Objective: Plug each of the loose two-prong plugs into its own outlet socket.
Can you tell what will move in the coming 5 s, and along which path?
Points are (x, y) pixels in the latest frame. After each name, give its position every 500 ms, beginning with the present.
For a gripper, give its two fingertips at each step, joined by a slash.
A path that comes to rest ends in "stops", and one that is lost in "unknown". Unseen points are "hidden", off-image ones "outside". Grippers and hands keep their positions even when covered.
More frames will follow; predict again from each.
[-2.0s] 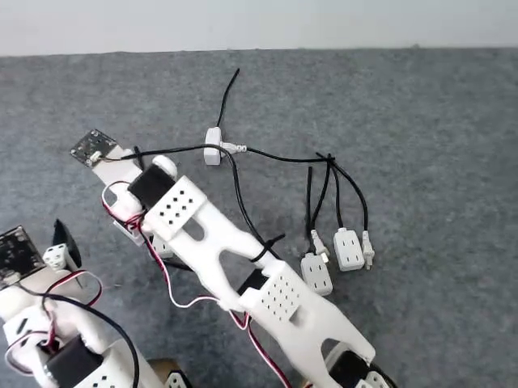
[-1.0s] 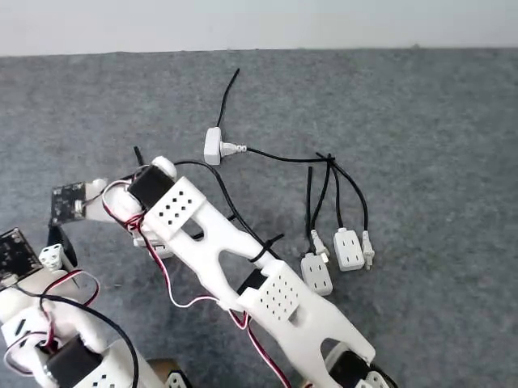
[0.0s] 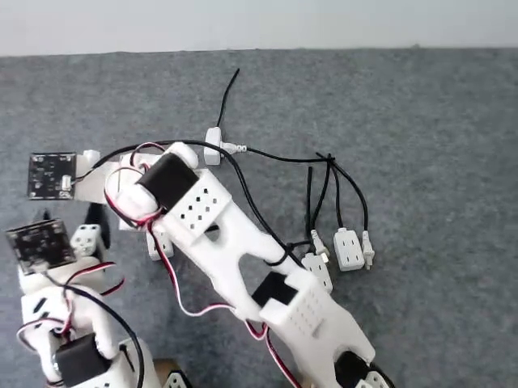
white two-prong plug with black cord: (188, 225) hidden hidden hidden hidden hidden (188, 248) (188, 246) hidden hidden (185, 232)
left gripper: (46, 209)/(97, 196) (50, 196)/(105, 191) (52, 196)/(107, 192) (51, 196)/(107, 192) (66, 192)/(121, 190) (45, 202)/(97, 196) (6, 230)/(57, 213) (2, 229)/(54, 213) (0, 231)/(51, 213) (0, 230)/(47, 211) (0, 228)/(42, 208)
right gripper: (146, 231)/(146, 218) (142, 230)/(142, 215) (142, 238)/(142, 223) (142, 237)/(142, 222) (142, 237)/(142, 222) (138, 244)/(138, 230) (144, 250)/(144, 236) (147, 249)/(147, 235) (154, 249)/(154, 235) (151, 245)/(151, 232) (149, 242)/(149, 228)

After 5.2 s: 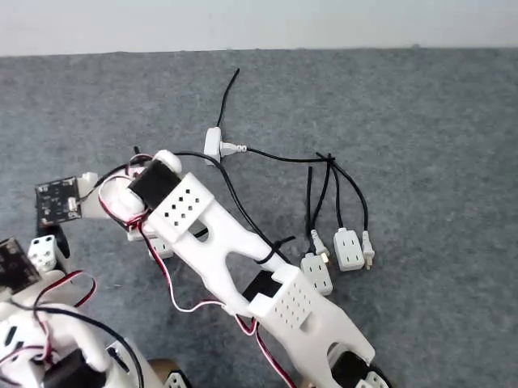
white two-prong plug with black cord: (185, 232) hidden hidden hidden hidden (238, 338) (238, 338) (238, 338) (238, 338) (238, 338) (230, 325)
left gripper: (0, 228)/(40, 207) (13, 217)/(60, 201) (34, 202)/(97, 192) (42, 202)/(105, 196) (55, 199)/(121, 198) (47, 202)/(111, 199) (23, 218)/(83, 206) (0, 234)/(55, 213) (0, 259)/(31, 225) (0, 295)/(17, 250) (0, 327)/(25, 282)
right gripper: (148, 240)/(148, 226) (145, 236)/(145, 221) (146, 236)/(146, 220) (151, 248)/(151, 232) (147, 255)/(149, 236) (147, 264)/(152, 225) (161, 282)/(172, 251) (174, 301)/(193, 276) (180, 315)/(200, 293) (186, 328)/(206, 307) (204, 334)/(219, 319)

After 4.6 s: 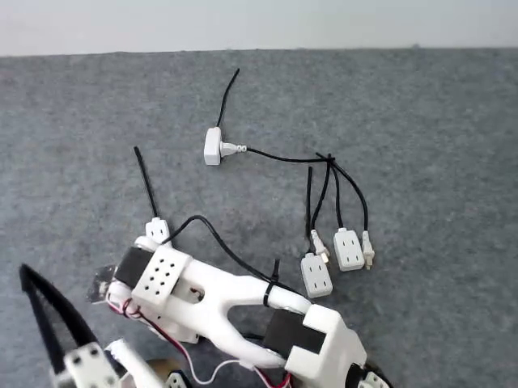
white two-prong plug with black cord: (238, 338) (228, 322) (228, 323) hidden (262, 296) (269, 273) hidden hidden hidden hidden hidden
left gripper: (0, 311)/(23, 264) (0, 331)/(25, 286) (0, 333)/(22, 288) (0, 337)/(26, 292) (0, 340)/(34, 295) (0, 345)/(41, 300) (0, 347)/(46, 301) (0, 349)/(48, 303) (0, 351)/(50, 304) (2, 361)/(56, 315) (3, 366)/(58, 320)
right gripper: (188, 329)/(207, 309) (208, 335)/(222, 322) (210, 335)/(222, 324) (208, 332)/(219, 322) (230, 307)/(239, 296) (254, 275)/(262, 266) (244, 286)/(251, 277) (238, 293)/(243, 283) (235, 295)/(238, 285) stops

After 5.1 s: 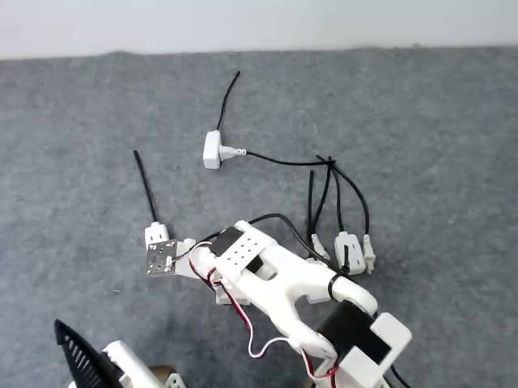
left gripper: (2, 365)/(57, 319) (0, 356)/(43, 310) (0, 319)/(0, 270) (30, 241)/(87, 221) (81, 205)/(158, 215) (150, 200)/(207, 241) (157, 201)/(215, 242) (170, 194)/(219, 241) (176, 196)/(220, 244) (173, 198)/(219, 245) (172, 199)/(219, 245)
right gripper: (235, 298)/(236, 288) (235, 297)/(236, 287) (234, 297)/(236, 286) (246, 274)/(249, 262) (251, 267)/(254, 255) (240, 278)/(243, 267) (239, 274)/(242, 263) (245, 282)/(249, 271) (246, 286)/(249, 275) (240, 282)/(244, 270) (238, 271)/(243, 261)

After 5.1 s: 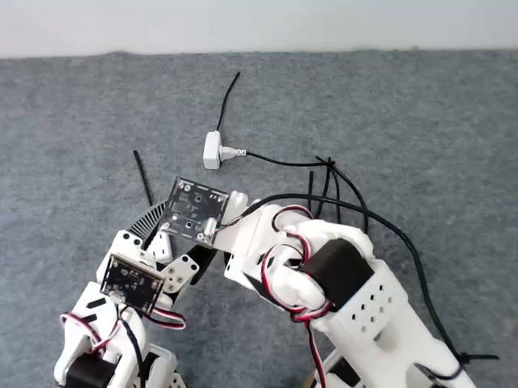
white two-prong plug with black cord: hidden hidden (251, 250) (243, 248) (206, 253) (206, 253) (206, 253) (205, 254) (204, 257) (209, 258) (219, 255)
left gripper: (172, 199)/(219, 245) (160, 194)/(207, 229) (138, 188)/(188, 209) (85, 180)/(145, 179) (75, 182)/(135, 179) (31, 191)/(91, 177) (22, 193)/(83, 177) (22, 193)/(83, 177) (28, 191)/(89, 176) (37, 188)/(99, 175) (38, 187)/(99, 175)
right gripper: (238, 269)/(243, 259) (242, 265)/(248, 255) (246, 260)/(252, 251) (247, 258)/(258, 243) (246, 260)/(271, 234) (245, 273)/(268, 249) (239, 279)/(261, 256) (232, 282)/(253, 260) (232, 281)/(251, 260) (237, 277)/(257, 257) (247, 271)/(267, 251)

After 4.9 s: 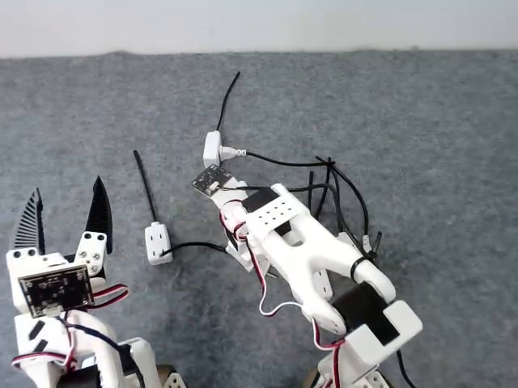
white two-prong plug with black cord: (219, 254) (219, 257) (221, 257) (220, 252) (215, 224) (176, 125) (116, 93) (88, 185) (144, 265) (153, 286) (151, 244)
left gripper: (37, 188)/(99, 175) (38, 187)/(100, 175) (39, 187)/(100, 175) (42, 187)/(103, 176) (65, 182)/(125, 175) (73, 180)/(134, 175) (134, 181)/(194, 195) (153, 184)/(209, 220) (139, 180)/(196, 203) (138, 180)/(200, 195) (114, 177)/(171, 183)
right gripper: (247, 270)/(267, 250) (247, 274)/(265, 255) (249, 276)/(264, 259) (249, 273)/(262, 259) (246, 244)/(258, 231) (223, 167)/(235, 154) (190, 140)/(204, 125) (163, 199)/(172, 182) (172, 220)/(178, 202) (186, 233)/(192, 214) (192, 207)/(199, 189)

